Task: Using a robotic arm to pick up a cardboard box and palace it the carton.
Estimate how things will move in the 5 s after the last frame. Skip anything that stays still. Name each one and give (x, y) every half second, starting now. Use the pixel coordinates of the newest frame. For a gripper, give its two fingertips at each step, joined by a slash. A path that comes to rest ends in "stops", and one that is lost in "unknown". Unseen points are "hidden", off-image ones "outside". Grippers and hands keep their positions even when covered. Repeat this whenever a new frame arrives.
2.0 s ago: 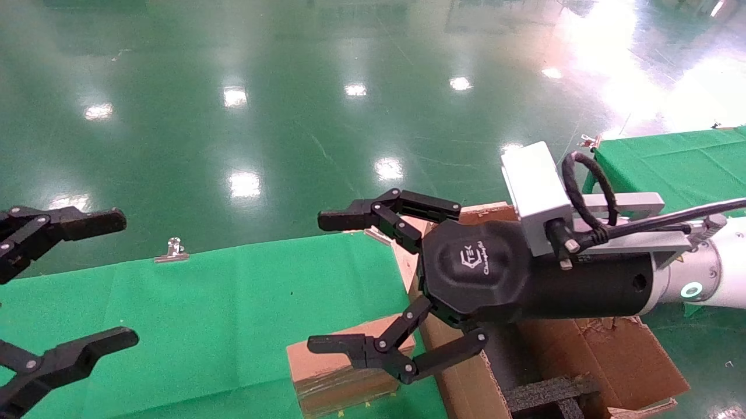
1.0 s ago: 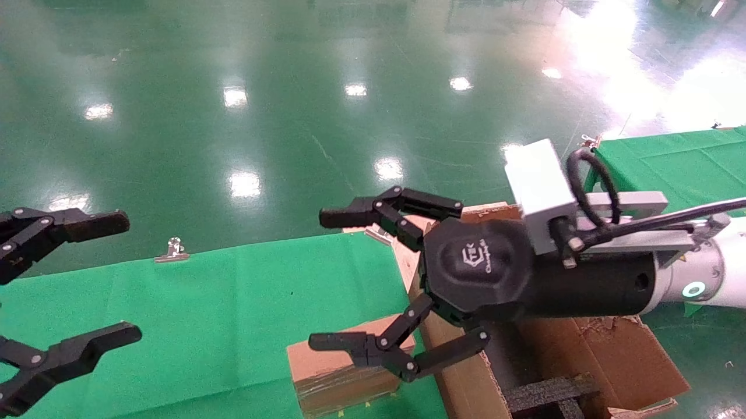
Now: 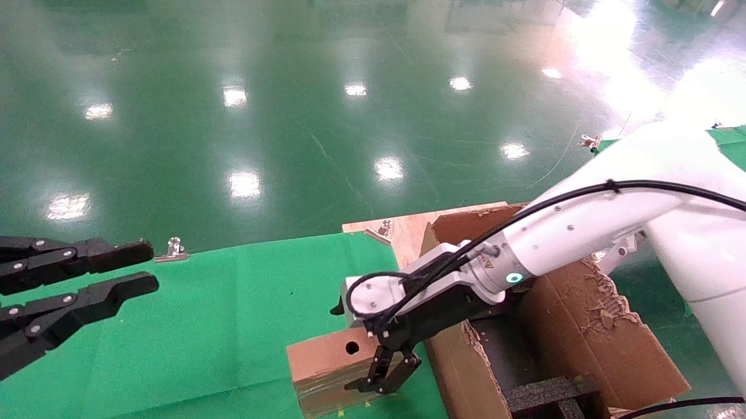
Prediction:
small cardboard box: (349, 368) (349, 368) (348, 365) (348, 351) (347, 337) (346, 284) (366, 216) (448, 204) (547, 205) (588, 227) (602, 252)
robot's left gripper: (62, 300)/(58, 264) (64, 285)/(63, 276) (64, 284)/(63, 277) (63, 298)/(58, 265) (51, 328)/(42, 246) (39, 346)/(28, 238) stops
robot's right gripper: (355, 381)/(341, 322) (375, 374)/(354, 322) (373, 373)/(351, 322) (369, 369)/(351, 327) (362, 358)/(354, 337) (361, 287)/(356, 276) (377, 221)/(372, 211) (460, 195)/(457, 185) (581, 213)/(580, 204) (615, 231)/(614, 223) (609, 239)/(612, 234)

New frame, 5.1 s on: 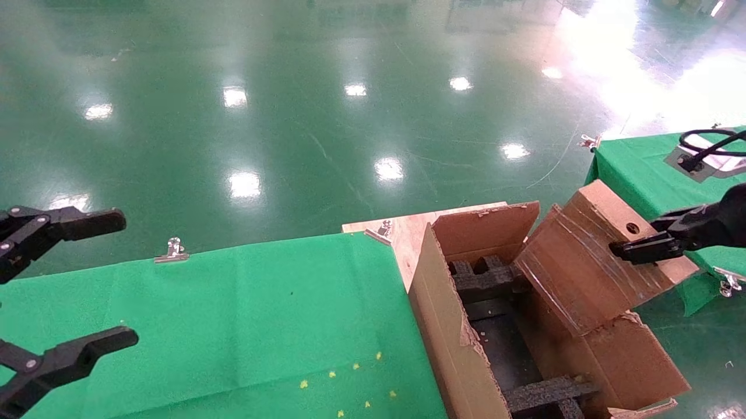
small cardboard box: (604, 257) (613, 261) (605, 283) (590, 294) (575, 304) (563, 314) (555, 325) (551, 326) (553, 327) (549, 335) (541, 342)
robot's right gripper: (614, 241)/(618, 237) (626, 246)/(631, 243) (616, 264)/(621, 261) (600, 277)/(605, 275) (581, 288)/(587, 286) (563, 303)/(569, 301) (554, 318)/(559, 315) (549, 321)/(554, 319) (549, 318)/(559, 313) (548, 304)/(572, 295) (516, 250)/(546, 233)

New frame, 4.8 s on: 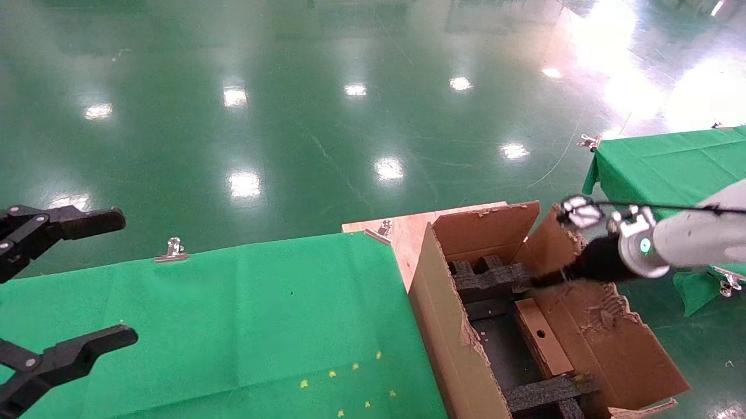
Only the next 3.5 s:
robot's right gripper: (535, 275)/(564, 261) (484, 239)/(511, 216) (456, 244)/(477, 221) (424, 255)/(442, 225) (373, 278)/(386, 232) (334, 303)/(343, 238) (314, 328)/(319, 239) (314, 339)/(317, 238)

